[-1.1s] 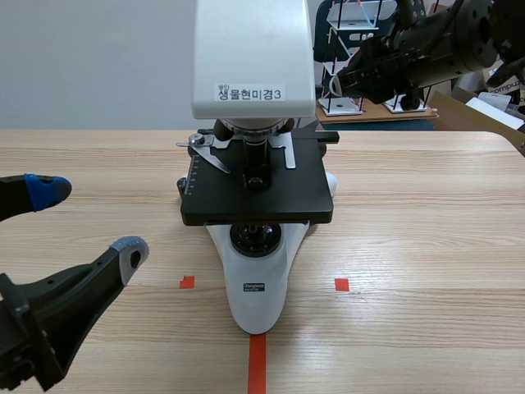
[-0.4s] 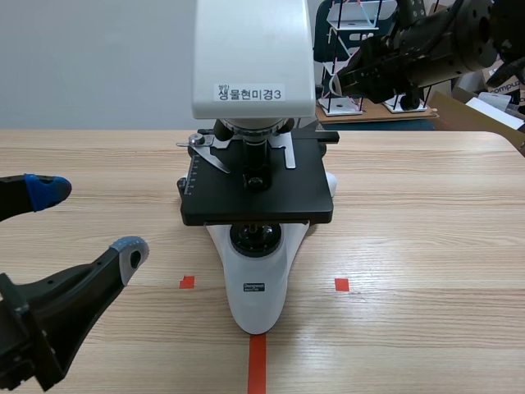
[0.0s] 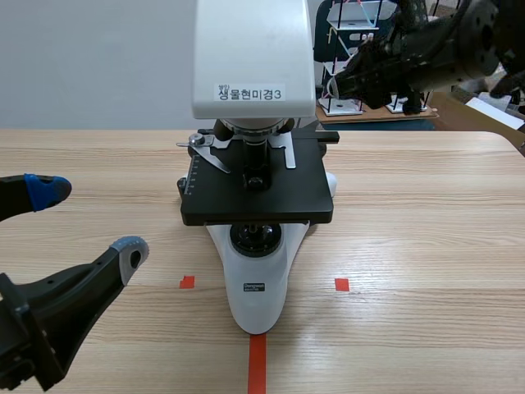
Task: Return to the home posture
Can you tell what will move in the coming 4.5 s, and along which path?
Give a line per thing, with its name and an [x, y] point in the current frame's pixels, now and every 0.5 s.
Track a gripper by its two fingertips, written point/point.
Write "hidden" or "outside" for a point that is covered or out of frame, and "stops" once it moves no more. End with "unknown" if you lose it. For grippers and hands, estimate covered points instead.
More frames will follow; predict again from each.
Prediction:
robot's right gripper: [339, 83]/[345, 81] [386, 125]/[411, 115] [412, 215]/[469, 173] [410, 240]/[472, 167] [411, 239]/[473, 166] [412, 235]/[475, 161] stops

